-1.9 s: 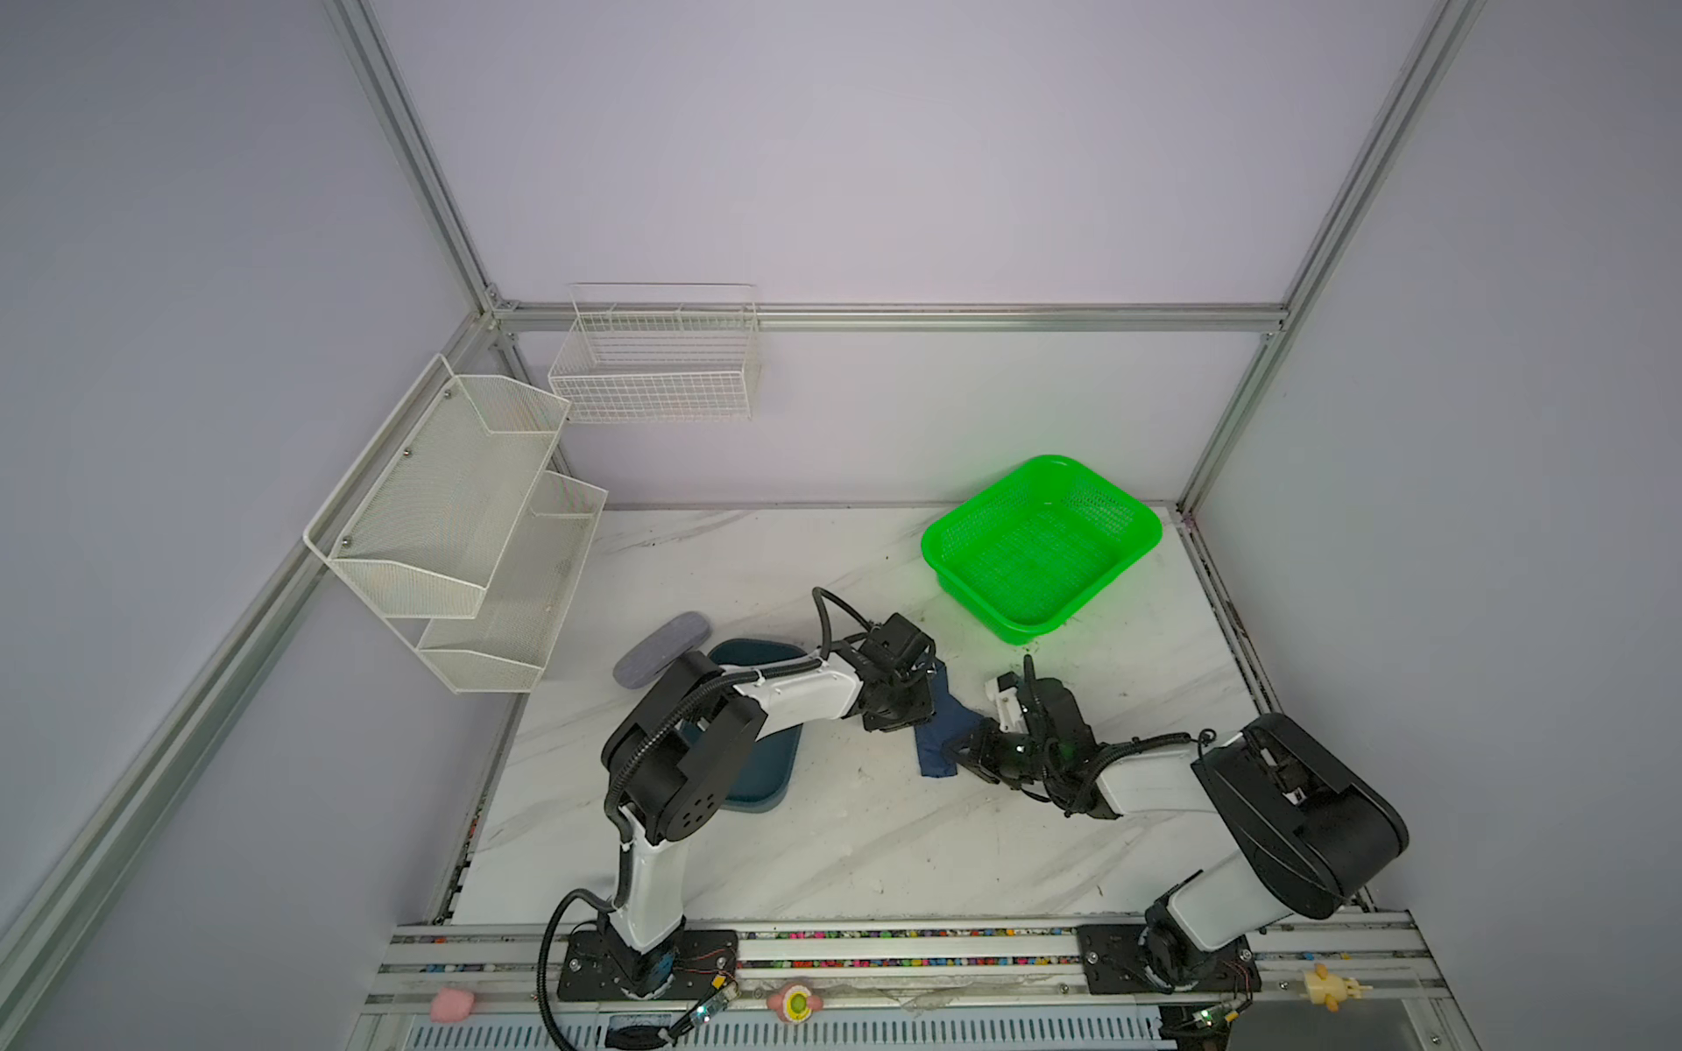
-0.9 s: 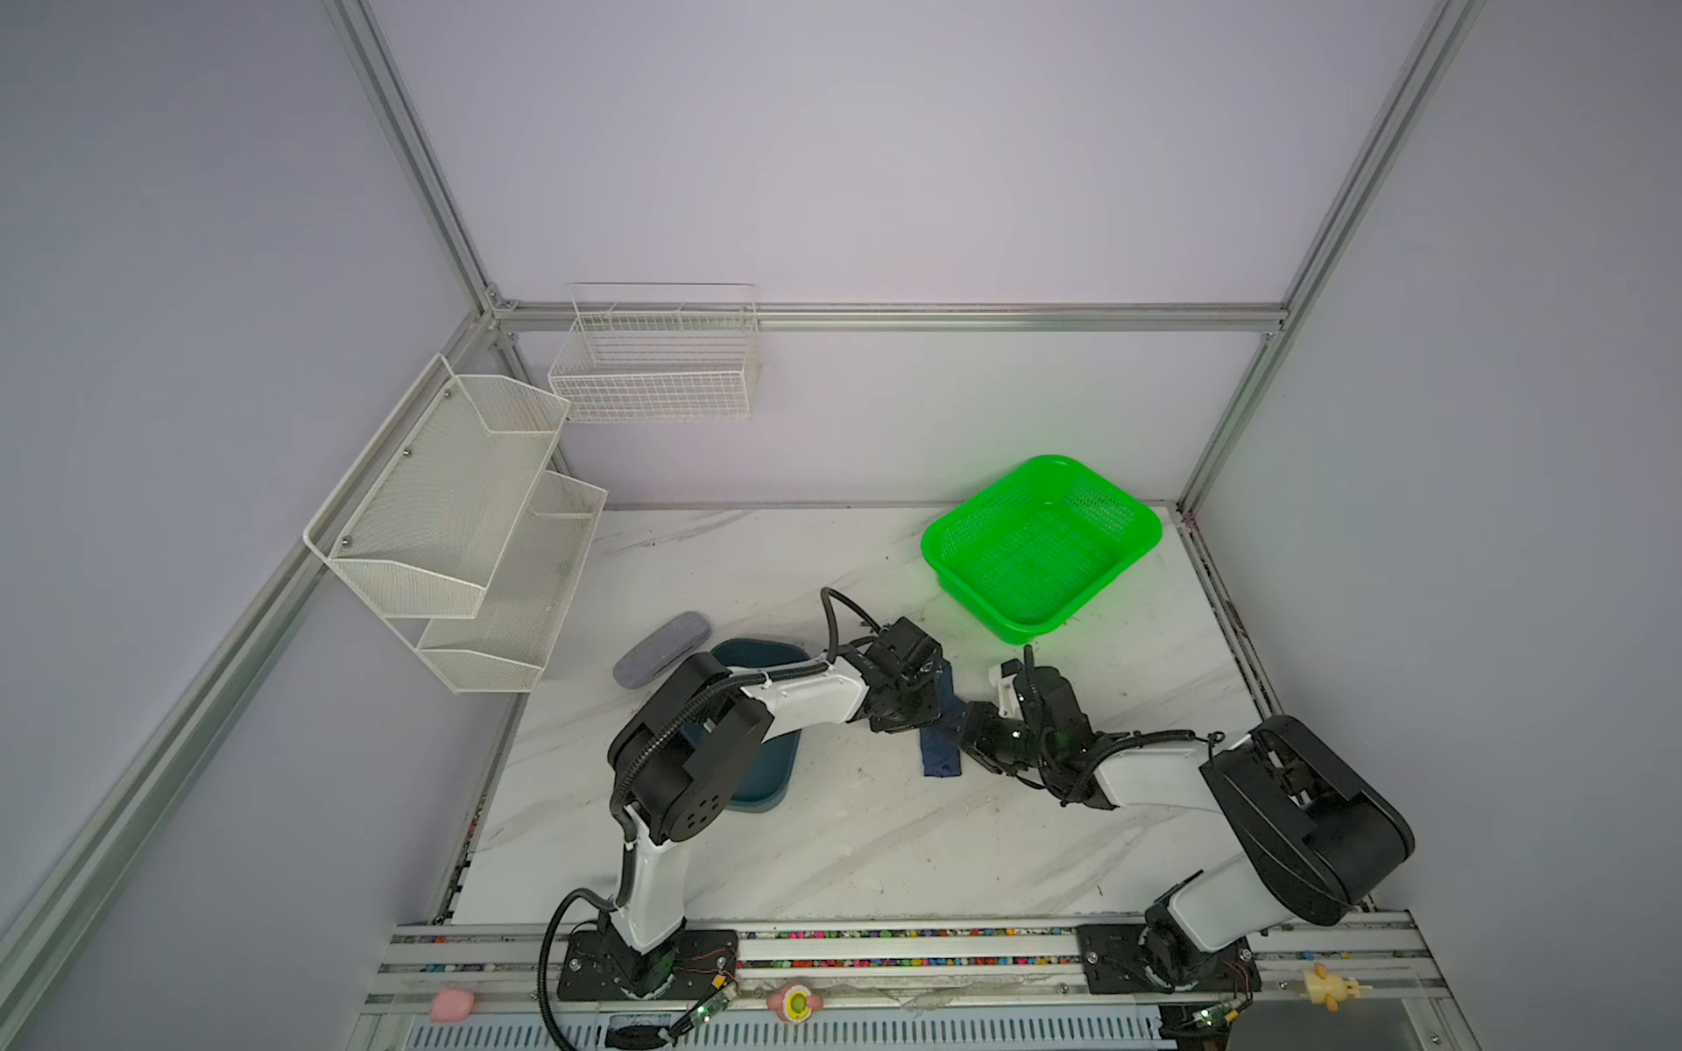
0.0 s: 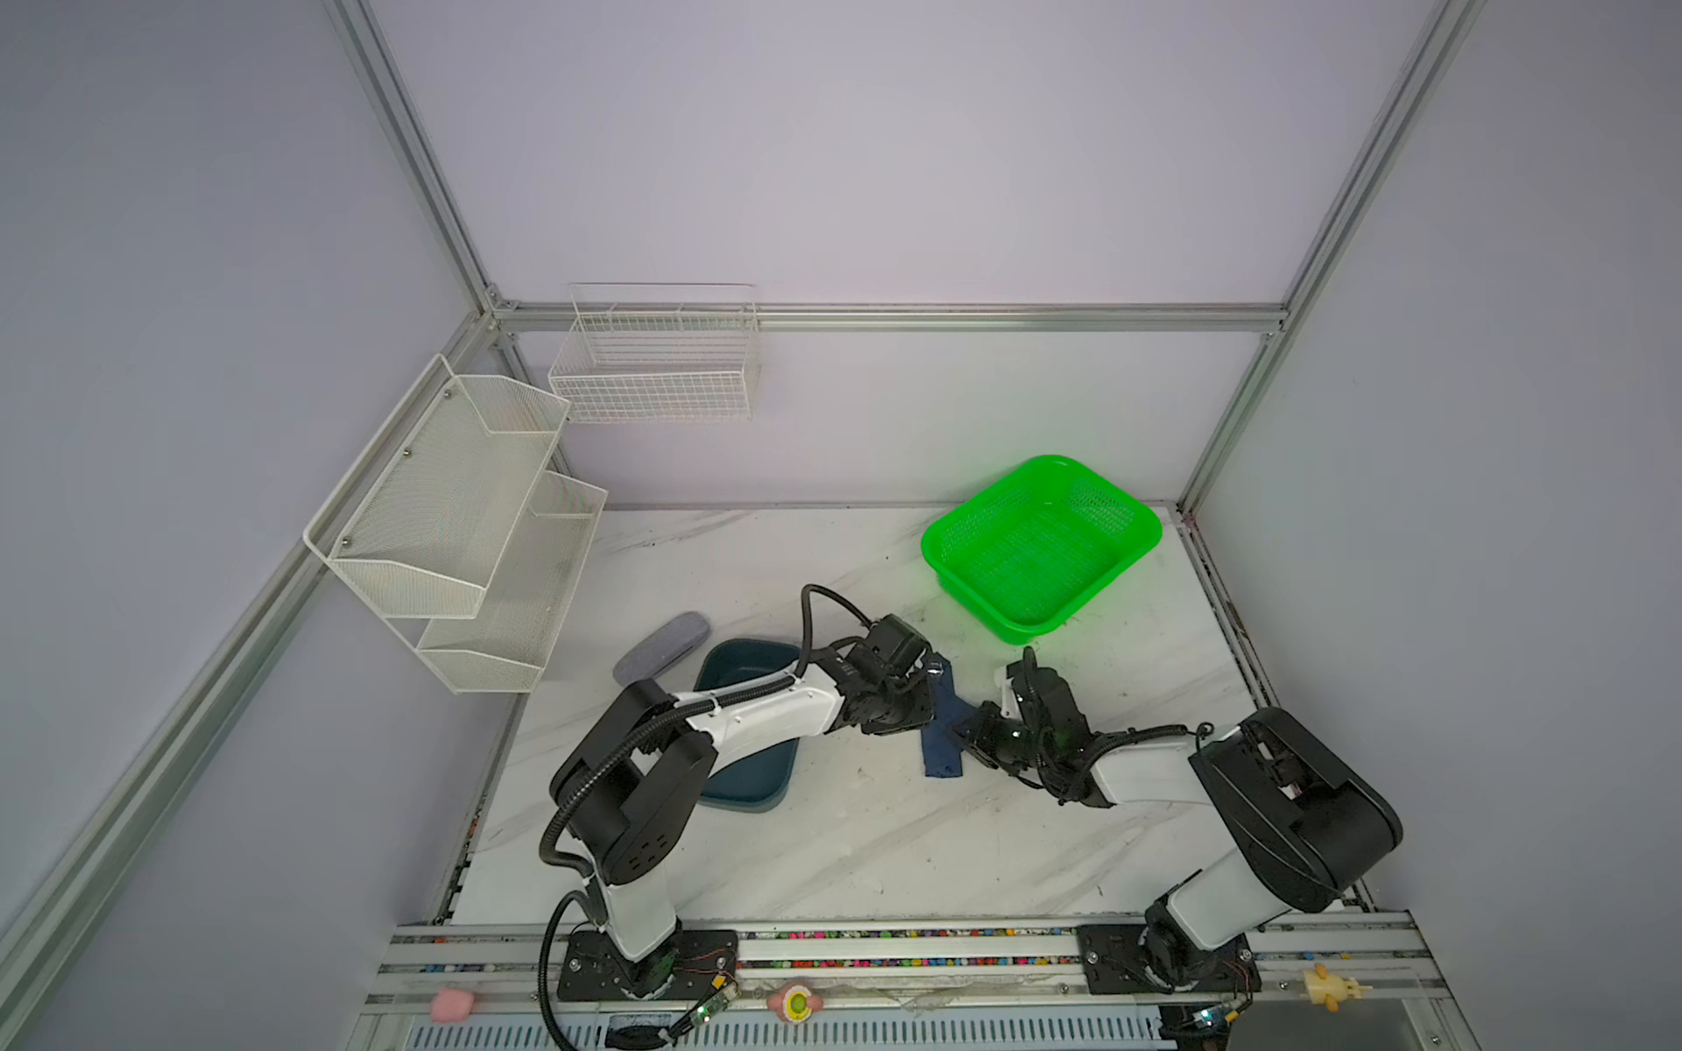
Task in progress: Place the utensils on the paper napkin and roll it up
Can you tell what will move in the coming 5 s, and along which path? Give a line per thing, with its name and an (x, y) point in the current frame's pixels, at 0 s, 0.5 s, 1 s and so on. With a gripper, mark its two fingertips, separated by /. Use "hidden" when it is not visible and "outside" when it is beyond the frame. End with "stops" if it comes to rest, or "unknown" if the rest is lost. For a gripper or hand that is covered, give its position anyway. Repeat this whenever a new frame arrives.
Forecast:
robot's left gripper: (922, 716)/(933, 714) (947, 749)/(952, 748) (948, 770)/(952, 770) (946, 764)/(952, 764) (933, 765)/(938, 764) (936, 781)/(940, 781) (924, 754)/(936, 751) (898, 734)/(917, 728) (911, 731)/(934, 726) (923, 722)/(938, 718) (928, 721)/(941, 718)

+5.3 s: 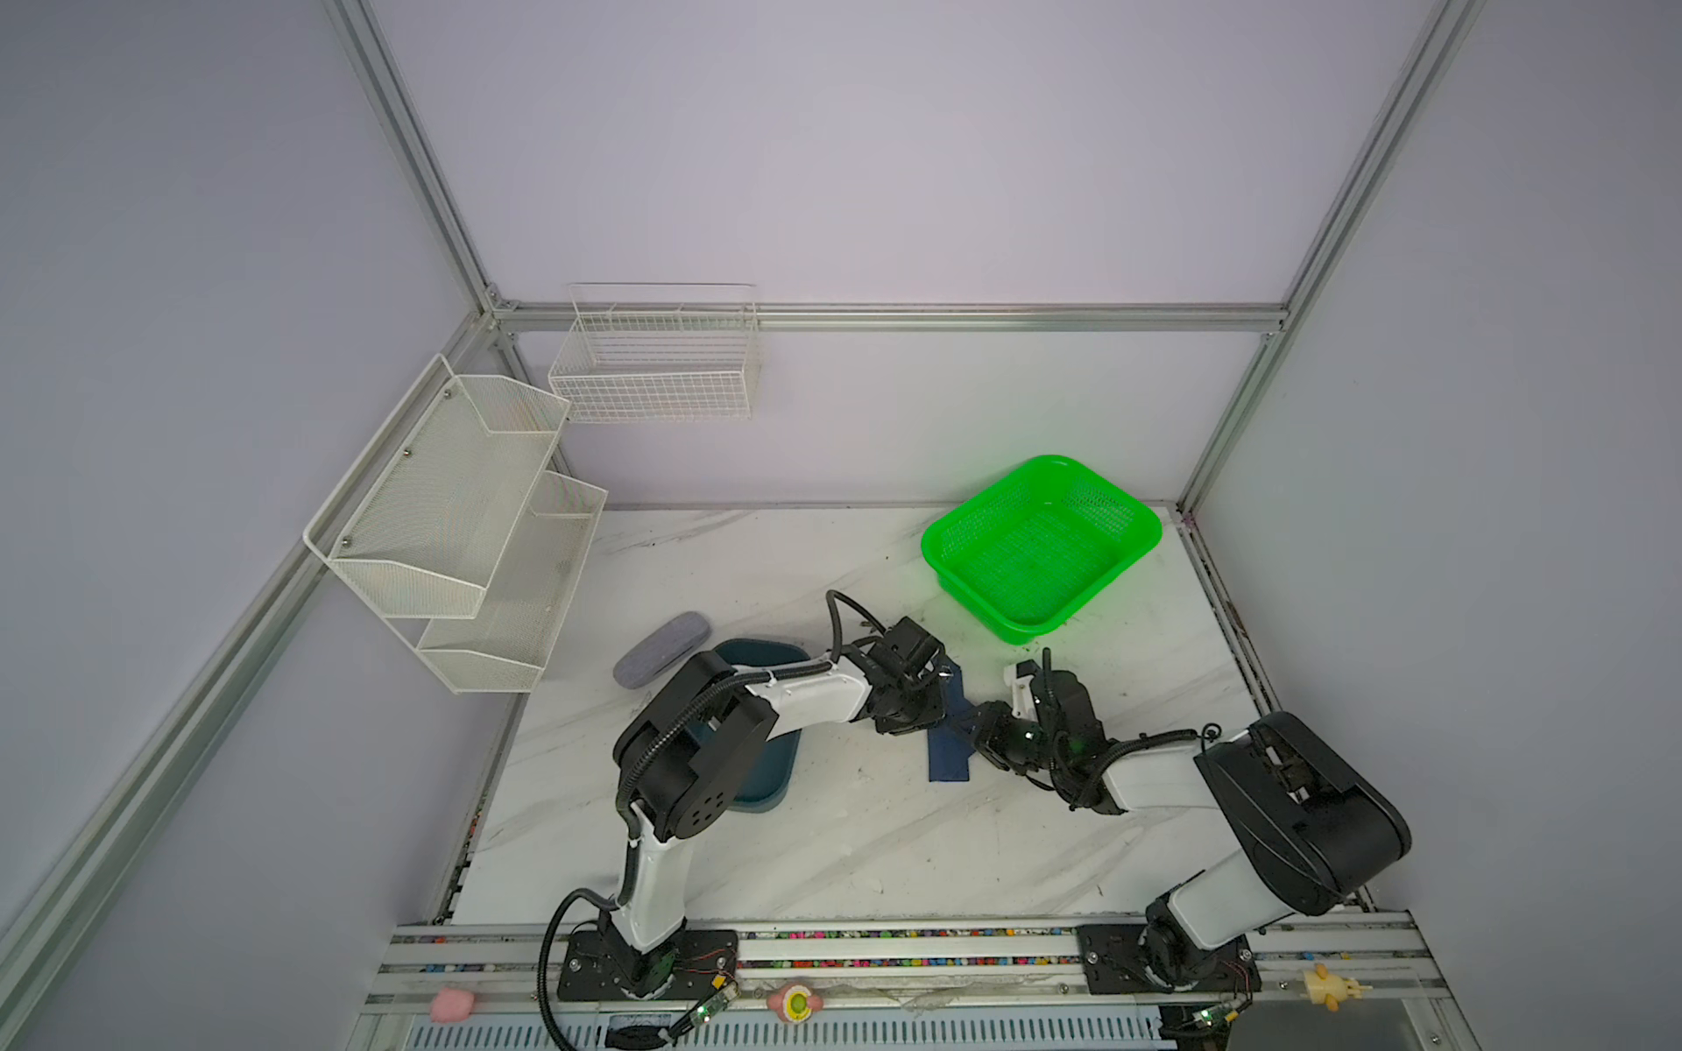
blue napkin with utensils: (951, 723) (957, 720) (963, 718) (956, 696) (954, 676) (952, 658) (949, 648) (946, 641) (943, 633) stops
robot's left gripper: (930, 721)/(942, 718) (933, 719)/(946, 716) (909, 694)/(931, 689) (878, 675)/(913, 667) (879, 665)/(911, 659) (893, 656)/(924, 653) (908, 649)/(933, 644) (928, 627)/(942, 621) (941, 613)/(945, 609) stops
robot's right gripper: (951, 723)/(965, 735) (955, 731)/(957, 732) (959, 721)/(961, 722) (951, 701)/(952, 702) (949, 681)/(951, 681) (946, 664)/(948, 664) (945, 645)/(946, 645) (943, 639)/(943, 639) stops

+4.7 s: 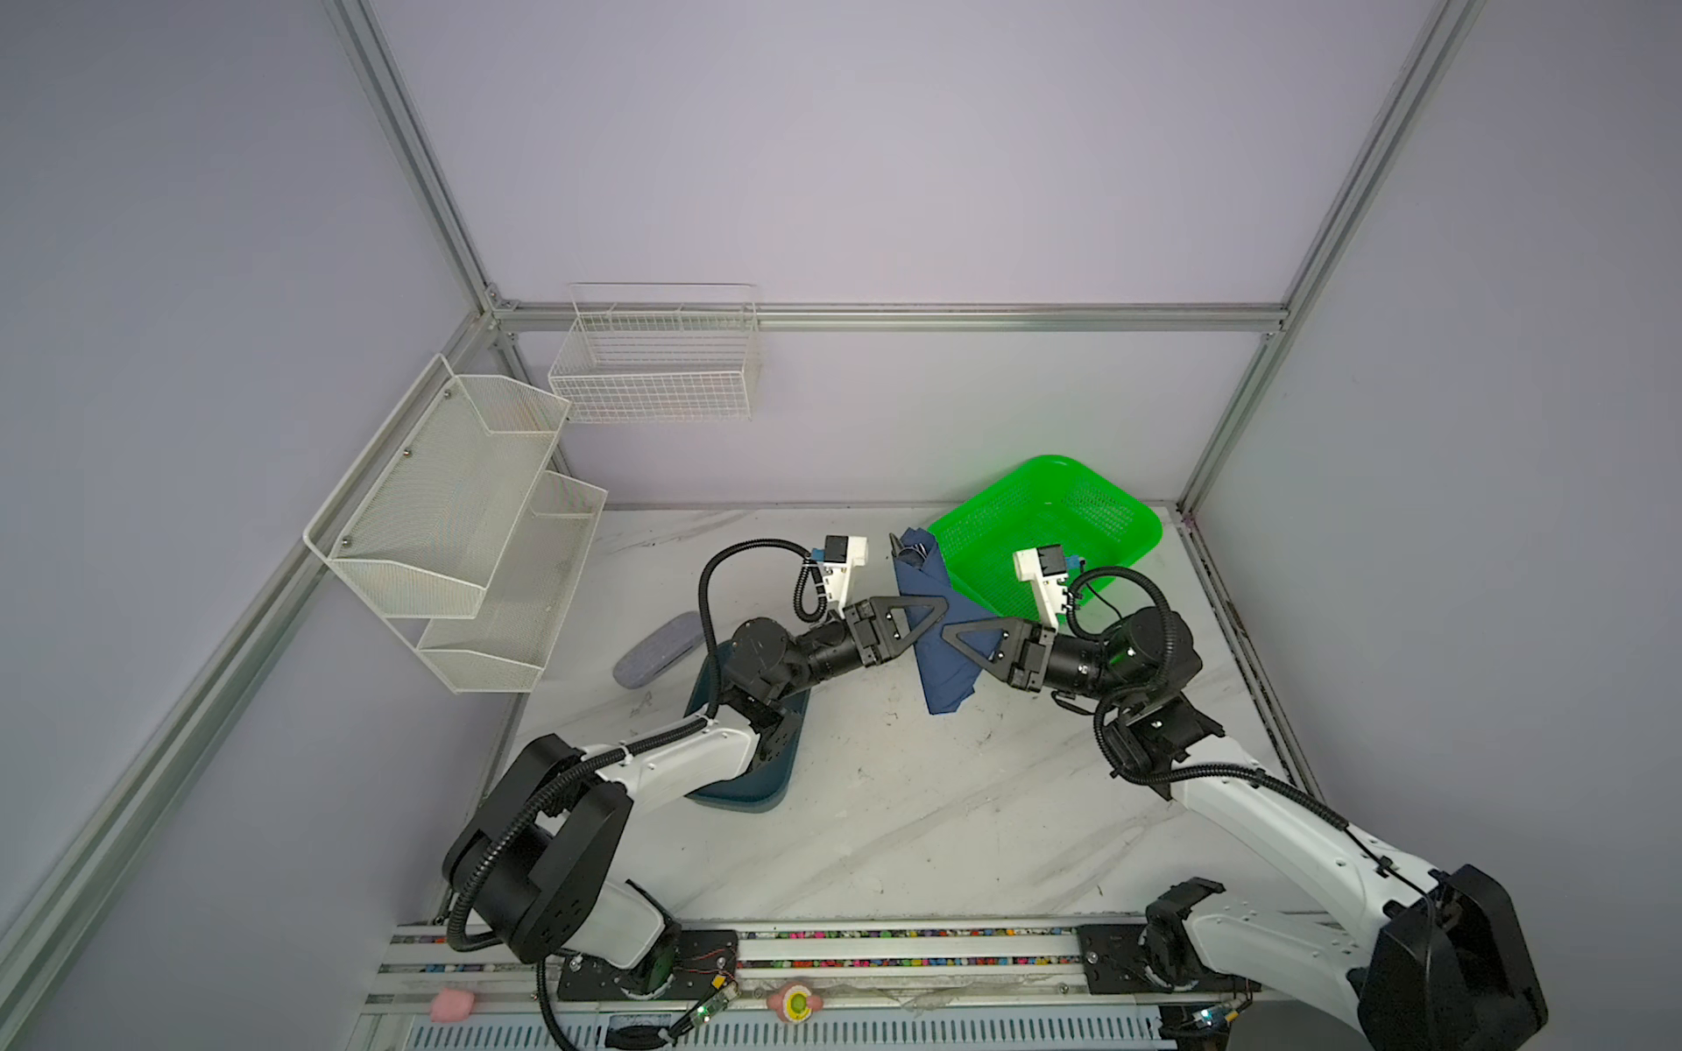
robot's right gripper: (944, 631)/(944, 631) (944, 630)/(944, 630) (948, 627)/(947, 627) (982, 603)/(991, 607) (1015, 582)/(1022, 583) (951, 627)/(960, 627) (946, 629)/(959, 630) (931, 642)/(945, 642) (915, 649)/(927, 648) stops

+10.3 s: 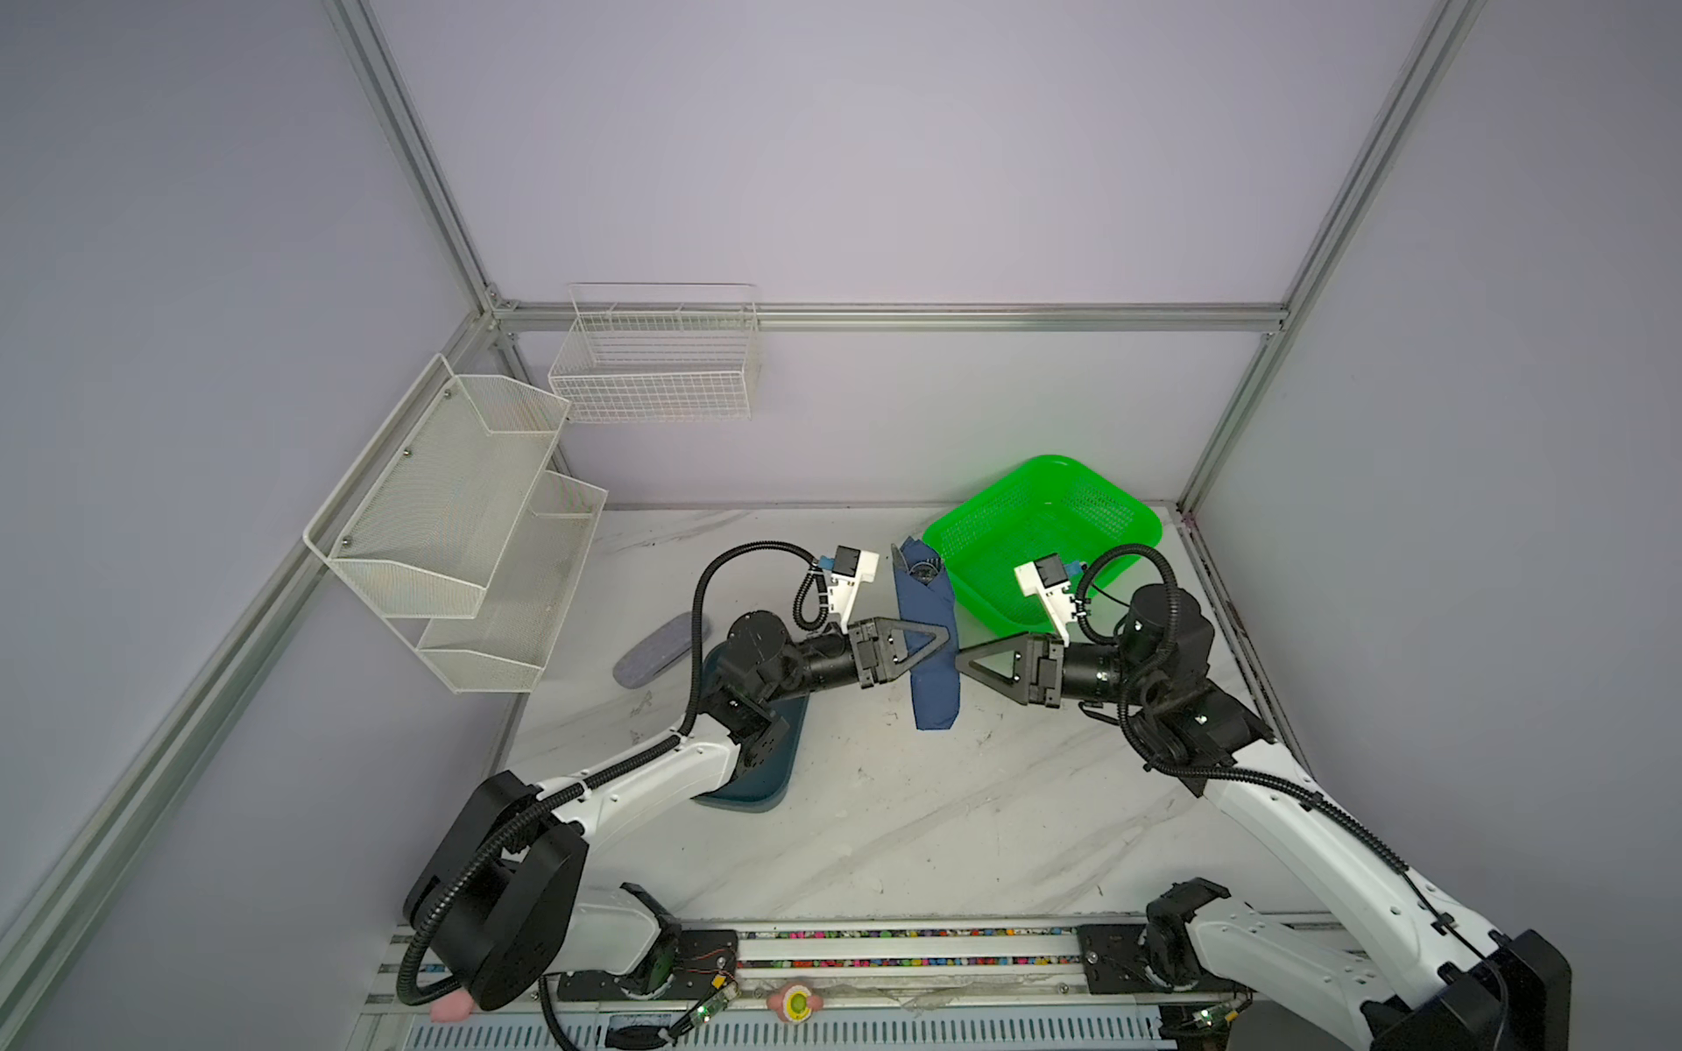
blue napkin with utensils: (928, 636) (930, 631) (927, 631) (924, 631) (920, 631) (922, 634) (931, 638) (948, 634) (967, 623) (956, 634) (951, 652)
green plastic basket: (1041, 547) (1041, 547) (1041, 547) (1041, 547) (1041, 547) (1010, 568) (944, 622) (920, 657) stops
robot's left gripper: (946, 634)/(947, 634) (948, 628)/(949, 628) (949, 629)/(949, 629) (941, 629)/(942, 629) (937, 629)/(937, 629) (938, 631)/(938, 631) (946, 644)/(947, 644) (965, 631)/(966, 630) (979, 621)/(981, 620) (970, 629)/(971, 628) (958, 656)/(960, 654)
robot's right gripper: (956, 663)/(958, 658) (956, 695)/(957, 692) (958, 697)/(962, 695) (1013, 622)/(1034, 631) (1057, 610)/(1084, 632) (1031, 634)/(1060, 648) (993, 710)/(1020, 713) (1004, 684)/(1038, 688) (1043, 636)/(1086, 644) (996, 658)/(1034, 667) (973, 683)/(1000, 690)

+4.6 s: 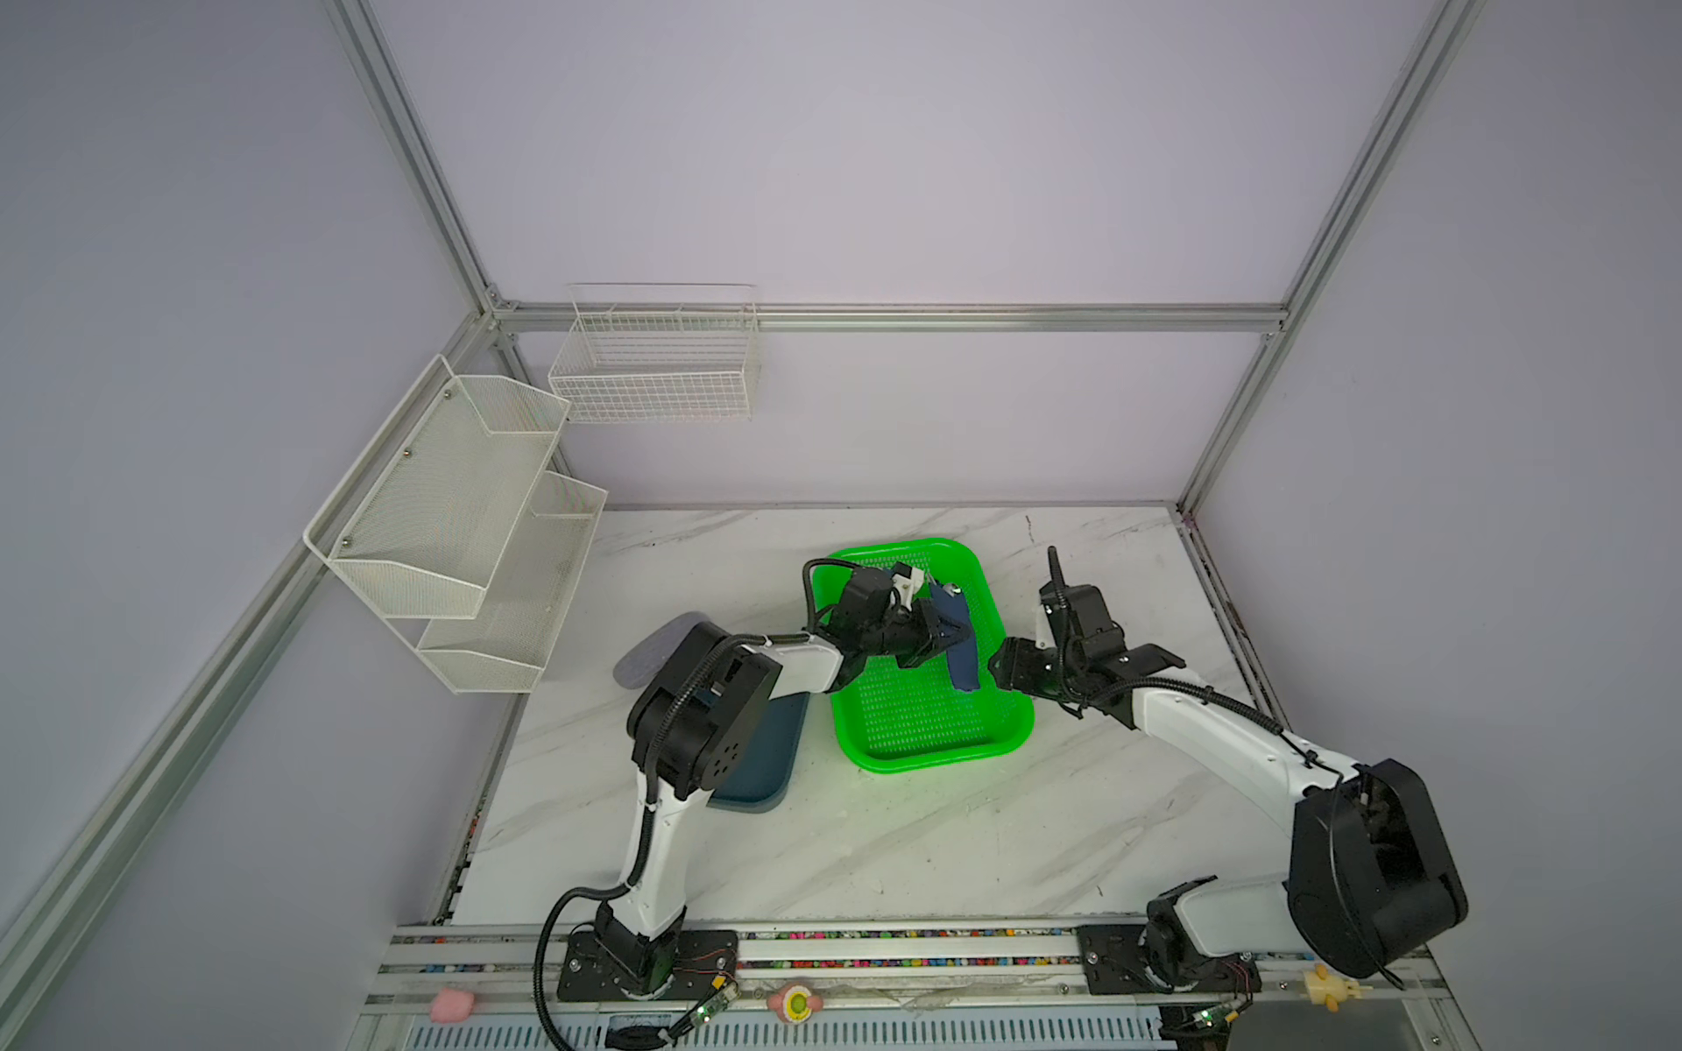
robot's left gripper: (967, 632)/(968, 630) (958, 658)/(959, 657) (958, 659)/(960, 656) (957, 660)/(966, 653) (952, 660)/(971, 647) (938, 656)/(971, 638) (920, 660)/(961, 640) (929, 671)/(969, 652) (932, 674)/(972, 653) (903, 630)/(959, 617) (708, 619)/(782, 608)
robot's right gripper: (989, 663)/(1024, 671) (971, 687)/(997, 694) (968, 692)/(990, 699) (972, 692)/(994, 698) (981, 684)/(1005, 691) (986, 682)/(1010, 688) (987, 681)/(1011, 687) (982, 687)/(1006, 692) (979, 694)/(1004, 699) (1049, 627)/(1100, 644) (1118, 627)/(1186, 652)

